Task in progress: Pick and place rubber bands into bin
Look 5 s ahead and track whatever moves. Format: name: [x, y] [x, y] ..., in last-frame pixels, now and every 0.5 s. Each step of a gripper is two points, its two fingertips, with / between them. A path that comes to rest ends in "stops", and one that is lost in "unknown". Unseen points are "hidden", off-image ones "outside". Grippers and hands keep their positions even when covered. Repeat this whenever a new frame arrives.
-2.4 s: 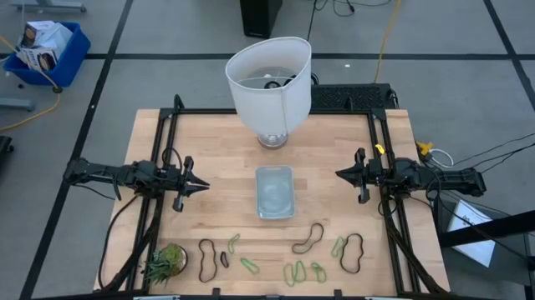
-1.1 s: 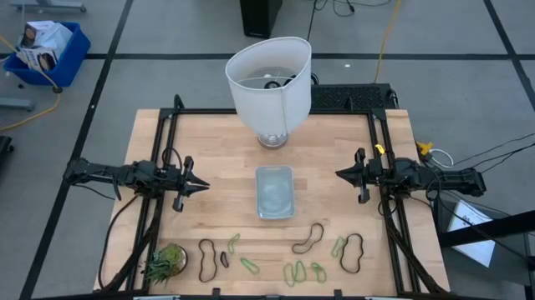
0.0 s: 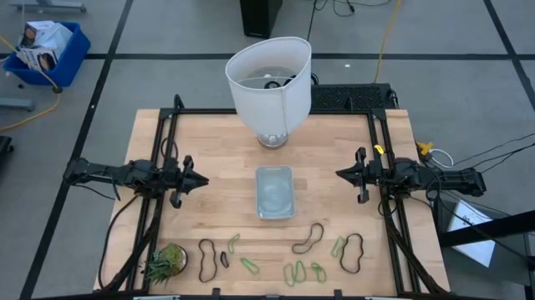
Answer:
robot's right gripper: [334, 175]/[334, 175] [334, 175]/[334, 175] [334, 175]/[334, 175] [336, 174]/[336, 174] [328, 195]/[327, 186] [304, 212]/[304, 198] [308, 228]/[306, 214] [312, 234]/[309, 220] [312, 235]/[309, 224] [311, 236]/[311, 236] [308, 221]/[308, 221]

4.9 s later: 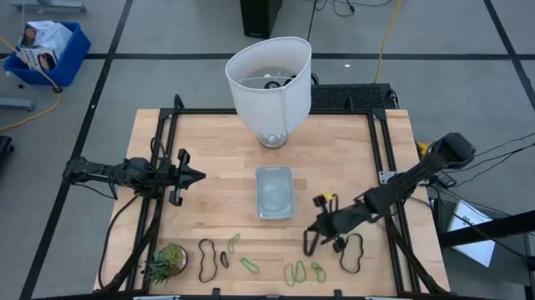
black rubber band: [311, 242] [314, 205] [296, 193] [278, 190] [278, 192] [277, 192] [270, 190] stops
robot's left gripper: [206, 175]/[206, 177] [206, 175]/[206, 177] [206, 175]/[206, 177] [206, 175]/[206, 177] [206, 175]/[206, 177] [206, 175]/[206, 177] [206, 175]/[206, 177] [207, 175]/[206, 177] [207, 176]/[207, 177] [207, 169]/[207, 171] [220, 186]/[220, 186]
robot's right gripper: [308, 229]/[308, 229] [311, 193]/[311, 193] [295, 181]/[295, 181] [277, 180]/[277, 180] [277, 183]/[277, 183] [276, 185]/[277, 179] [278, 186]/[278, 177] [304, 185]/[304, 184] [320, 181]/[320, 181] [328, 177]/[328, 177] [329, 176]/[329, 176]

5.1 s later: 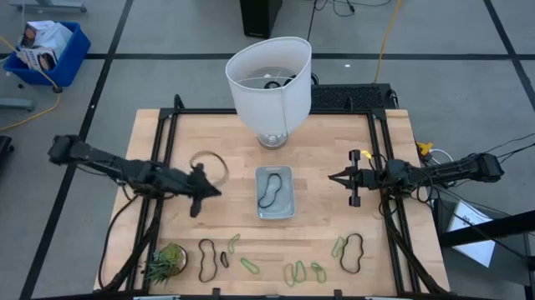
black rubber band: [207, 260] [207, 260] [207, 260] [207, 260] [207, 246] [209, 219] [214, 198] [237, 191] [262, 193] [273, 195] [275, 197]
robot's left gripper: [221, 196]/[221, 196] [212, 237]/[211, 238] [205, 234]/[205, 246] [205, 232]/[206, 241] [207, 239]/[207, 239] [208, 202]/[208, 202] [217, 192]/[217, 192] [234, 176]/[234, 176] [271, 180]/[271, 180] [274, 181]/[274, 182] [274, 179]/[275, 189]

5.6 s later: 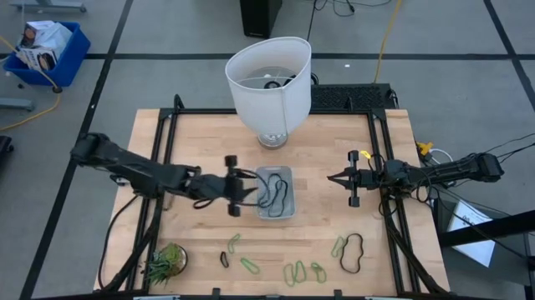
black rubber band: [352, 253] [352, 253] [352, 253] [352, 253] [352, 253] [352, 253] [352, 253] [352, 253] [352, 252] [346, 223] [337, 215]
robot's left gripper: [256, 176]/[257, 185] [241, 206]/[241, 206] [227, 190]/[227, 191] [216, 195]/[216, 195] stops
robot's right gripper: [328, 177]/[328, 177] [328, 177]/[328, 177] [328, 177]/[328, 177] [328, 179]/[328, 179] [331, 212]/[328, 204] [349, 237]/[346, 227] [351, 241]/[349, 231] [354, 239]/[352, 232] [349, 233]/[349, 233] [348, 211]/[348, 211] [339, 200]/[339, 200]

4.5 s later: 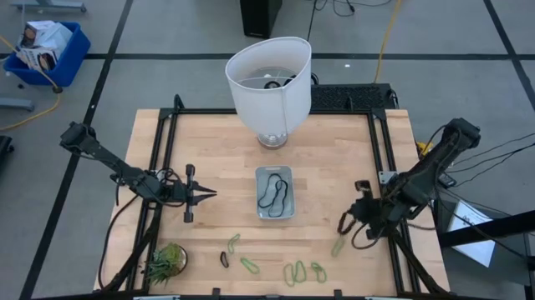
black rubber band: [346, 223] [337, 215] [328, 207] [307, 203] [284, 201] [278, 192] [277, 190] [279, 192] [281, 193] stops
robot's right gripper: [348, 211]/[348, 211] [339, 200]/[339, 200] [324, 193]/[324, 193] [296, 189]/[296, 189] [273, 185]/[273, 185] [272, 179]/[272, 179] [273, 181]/[272, 174] [278, 185]/[278, 174] [275, 190]/[273, 179] [297, 179]/[297, 179] [325, 174]/[325, 174]

